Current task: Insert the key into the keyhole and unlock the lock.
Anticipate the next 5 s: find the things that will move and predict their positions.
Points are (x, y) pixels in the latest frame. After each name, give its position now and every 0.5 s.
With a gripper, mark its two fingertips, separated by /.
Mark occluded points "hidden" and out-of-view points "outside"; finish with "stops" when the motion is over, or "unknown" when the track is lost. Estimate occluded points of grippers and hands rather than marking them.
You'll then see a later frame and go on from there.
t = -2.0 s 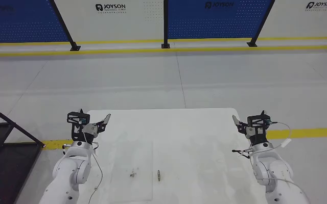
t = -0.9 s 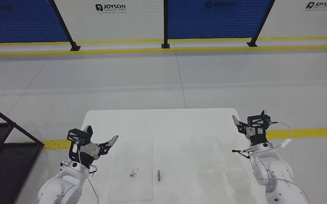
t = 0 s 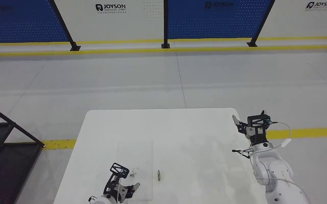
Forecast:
small metal key: (133, 174) hidden hidden hidden hidden hidden (133, 171) (132, 175) (131, 175) (126, 171) (120, 171)
robot's left gripper: (118, 175)/(141, 187) (124, 171)/(140, 178) (128, 171)/(138, 176) (131, 172)/(137, 175) (133, 173)/(134, 173) (132, 171)/(132, 171) (134, 169)/(134, 169) (130, 175)/(131, 176) (131, 175)/(131, 176) (123, 169)/(124, 169) (117, 171)/(118, 171)
robot's right gripper: (232, 117)/(264, 113) (232, 117)/(264, 113) (232, 117)/(264, 113) (232, 117)/(264, 113) (232, 117)/(264, 113) (232, 117)/(264, 113) (232, 117)/(264, 113) (232, 117)/(264, 113) (232, 117)/(264, 113) (227, 120)/(260, 115) (195, 153)/(223, 135)

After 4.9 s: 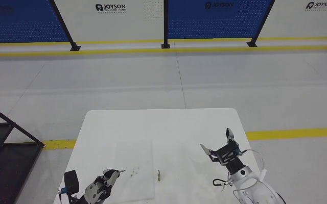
small metal key: (121, 171) (118, 170) (115, 169) (114, 169) (114, 169) (116, 168) (122, 167) (129, 167) (128, 162) (136, 158) (141, 160)
brass padlock: (159, 175) (159, 175) (159, 175) hidden hidden hidden (170, 145) (170, 144) (169, 142) (159, 156) (159, 157)
robot's left gripper: (118, 171)/(118, 171) (113, 169)/(113, 169) (111, 168)/(111, 169) (111, 168)/(111, 169) (111, 168)/(111, 169) (111, 168)/(111, 169) (119, 165)/(119, 165) (125, 166)/(125, 166) (123, 161)/(123, 161) (131, 156)/(131, 157) (137, 158)/(137, 158)
robot's right gripper: (200, 145)/(229, 129) (174, 177)/(196, 151) (153, 200)/(169, 168) (150, 187)/(170, 165) (155, 178)/(162, 171) (158, 168)/(159, 167) (170, 142)/(170, 142) (168, 143)/(168, 143) (167, 140)/(168, 140) (158, 154)/(158, 153) (157, 155)/(158, 154)

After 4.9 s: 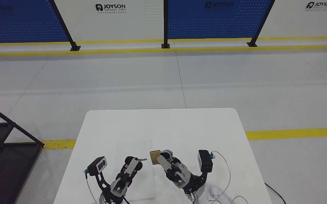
small metal key: (141, 160) (143, 161) (143, 162) (143, 163) (143, 164) (143, 164) (143, 164) (143, 165) (143, 166) stops
brass padlock: (159, 157) (158, 157) (156, 158) (154, 159) (153, 160) (153, 160) (153, 160) (151, 161) (150, 162) stops
robot's left gripper: (137, 158)/(137, 158) (139, 159)/(139, 159) (138, 159)/(138, 160) (138, 160)/(138, 161) (139, 162)/(139, 162) (141, 159)/(137, 167) (139, 161)/(137, 166) (139, 164)/(139, 165) (140, 166)/(140, 167) (141, 168)/(141, 168) (141, 169)/(141, 170)
robot's right gripper: (158, 155)/(158, 154) (156, 154)/(157, 154) (155, 156)/(155, 155) (153, 157)/(153, 156) (151, 158)/(151, 158) (150, 159)/(151, 159) (152, 159)/(152, 158) (148, 161)/(148, 160) (148, 161)/(148, 160) (147, 161)/(147, 161) (146, 163)/(146, 162)

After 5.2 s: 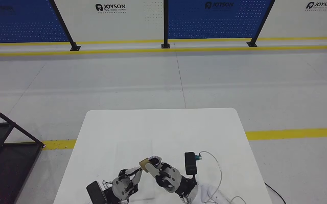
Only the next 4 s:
small metal key: (142, 168) (141, 168) (141, 167) (150, 161) (144, 180) (135, 187) (133, 187) hidden (136, 183)
brass padlock: (149, 164) (149, 164) (149, 164) (160, 159) (150, 175) (139, 181) (136, 181) (137, 176) (138, 174)
robot's left gripper: (141, 169)/(142, 169) (140, 168)/(140, 168) (138, 167)/(139, 169) (110, 153)/(123, 189) (99, 150)/(100, 180) (91, 150)/(90, 178) stops
robot's right gripper: (145, 163)/(146, 163) (145, 164)/(145, 163) (145, 163)/(146, 163) (156, 158)/(157, 157) (148, 176)/(149, 175) (136, 181)/(136, 181) (133, 182)/(134, 182) (126, 187)/(140, 172) (131, 181)/(148, 162)

